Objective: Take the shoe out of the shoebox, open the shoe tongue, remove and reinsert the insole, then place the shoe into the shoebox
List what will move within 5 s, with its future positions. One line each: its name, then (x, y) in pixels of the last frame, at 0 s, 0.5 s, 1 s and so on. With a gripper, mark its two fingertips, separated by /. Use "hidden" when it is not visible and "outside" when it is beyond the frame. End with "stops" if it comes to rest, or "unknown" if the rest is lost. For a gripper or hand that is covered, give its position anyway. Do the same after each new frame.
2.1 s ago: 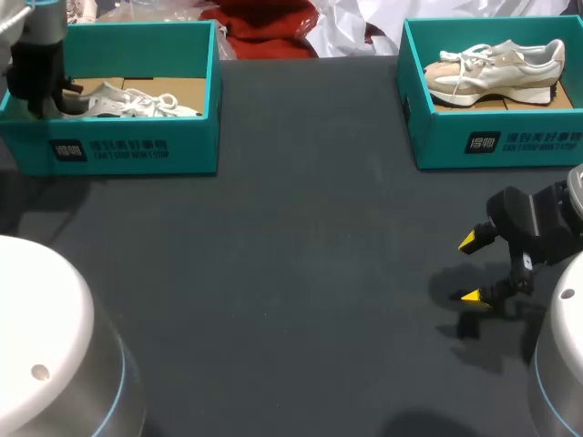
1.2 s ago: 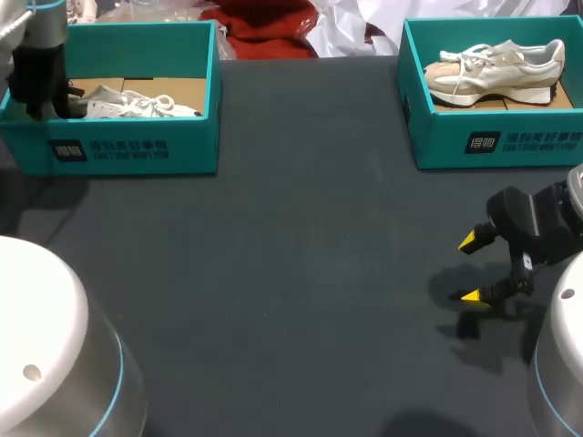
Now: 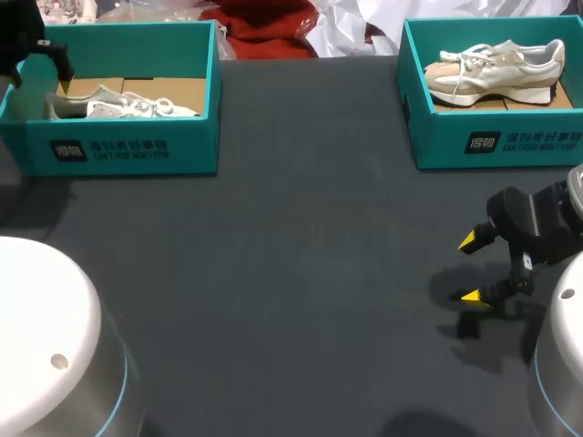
robot's left gripper: (64, 91)/(20, 87) (48, 75)/(0, 71) (31, 59)/outside (24, 54)/outside stops
robot's right gripper: (465, 302)/(462, 257) (465, 302)/(462, 257) (465, 302)/(462, 257) (474, 273)/(480, 232) (492, 205)/(507, 168) (507, 188)/(528, 155) (518, 135)/(552, 113) (521, 116)/(562, 98) (519, 83)/(564, 76) (519, 50)/(566, 40) (516, 44)/(562, 35)

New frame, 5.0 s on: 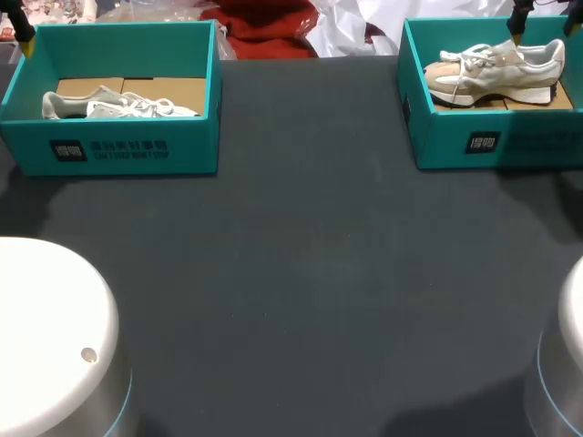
robot's right gripper: (516, 44)/(562, 35) (526, 29)/(574, 21) (529, 29)/(577, 20) (528, 30)/(573, 22) (536, 40)/(581, 35) (542, 48)/(578, 45) (544, 56)/(577, 52) (539, 63)/(574, 59) (538, 69)/(567, 65) (536, 74)/(563, 70) (533, 74)/(563, 70)

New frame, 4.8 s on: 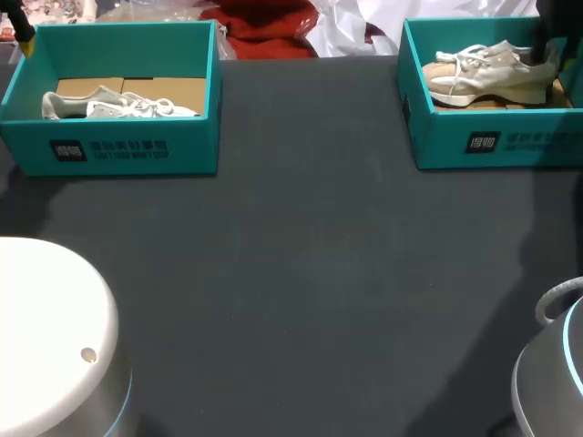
beige and white sneaker: (492, 76) (492, 76) (491, 73) (490, 70) (497, 55) (506, 35) (514, 20) (516, 15) (533, 2) (521, 5) (509, 8)
robot's right gripper: (539, 73)/(559, 71) (529, 74)/(566, 69) (535, 79)/(558, 76) (546, 73)/(553, 72) (563, 52)/(571, 50) (578, 23)/outside outside outside outside outside outside

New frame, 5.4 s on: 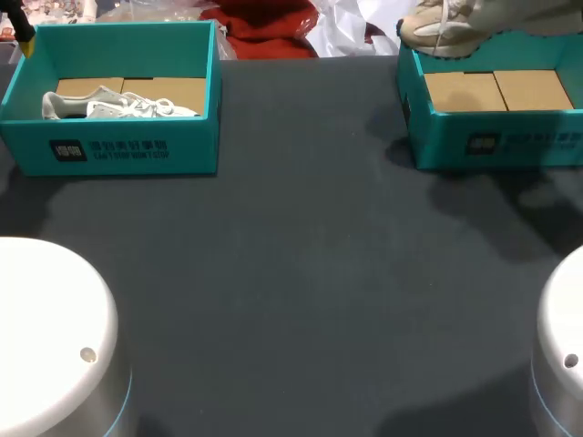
beige and white sneaker: (499, 11) (446, 56) (426, 79) (390, 126) (360, 165) (333, 200) (310, 232) (295, 253) (270, 277) (268, 286) (266, 293)
robot's right gripper: outside (537, 33)/(548, 29) (532, 32)/(544, 28) (486, 100)/(497, 97) (459, 149)/(470, 147) (447, 176)/(458, 173) (402, 214)/(412, 212) (386, 241)/(396, 239) (359, 268)/(369, 267) (354, 278)/(364, 276) (354, 288)/(364, 286)

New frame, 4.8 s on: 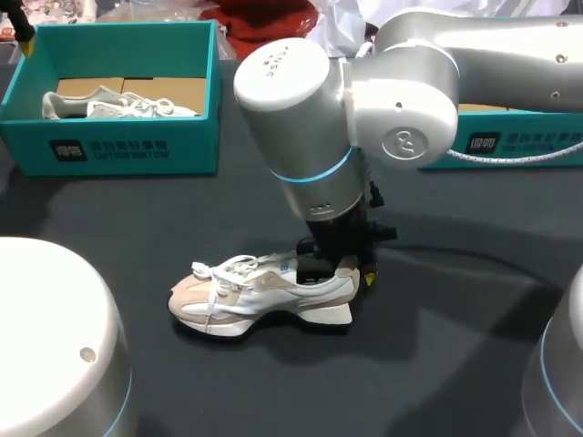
robot's right gripper: (355, 284)/(364, 283) (354, 290)/(363, 289) (353, 287)/(363, 286) (352, 289)/(363, 288) (324, 284)/(374, 275) (321, 270)/(373, 248) (341, 273)/(388, 246) (372, 284)/(402, 245) (384, 291)/(395, 250) (390, 303)/(389, 259) (400, 313)/(396, 268)

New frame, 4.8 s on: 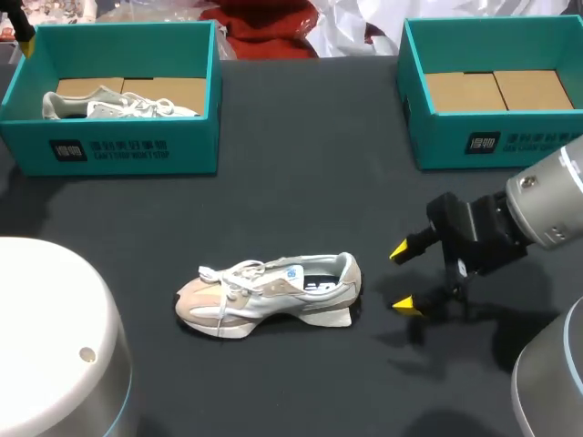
robot's right gripper: (395, 309)/(393, 265) (404, 315)/(401, 270) (406, 314)/(403, 268) (413, 307)/(410, 263) (420, 309)/(417, 264) (420, 307)/(418, 263) (417, 307)/(415, 262) (407, 307)/(405, 263) (392, 311)/(389, 267) (380, 314)/(378, 269) (380, 314)/(378, 269)

